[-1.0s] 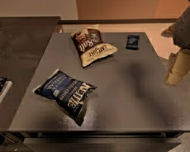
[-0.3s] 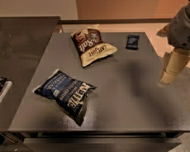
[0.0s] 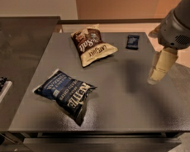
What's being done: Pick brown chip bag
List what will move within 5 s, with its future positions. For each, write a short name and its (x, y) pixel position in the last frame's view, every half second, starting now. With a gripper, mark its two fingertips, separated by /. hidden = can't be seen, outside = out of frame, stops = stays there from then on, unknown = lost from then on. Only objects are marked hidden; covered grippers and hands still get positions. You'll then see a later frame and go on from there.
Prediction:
robot gripper with tan fingers: (151, 83)/(149, 35) (135, 75)/(136, 33) (120, 69)/(124, 31) (110, 65)/(118, 31) (104, 62)/(113, 33) (101, 61)/(111, 35) (99, 59)/(109, 36) (98, 58)/(107, 38) (97, 56)/(103, 43) (99, 53)/(101, 47) (99, 48)/(100, 44)

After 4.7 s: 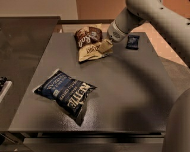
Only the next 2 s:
brown chip bag: (91, 43) (90, 42) (90, 41) (88, 37) (85, 33)
robot gripper with tan fingers: (100, 52)/(101, 48) (99, 46)/(99, 42) (98, 40)/(98, 37) (97, 31)/(96, 28) (95, 23)/(94, 20)

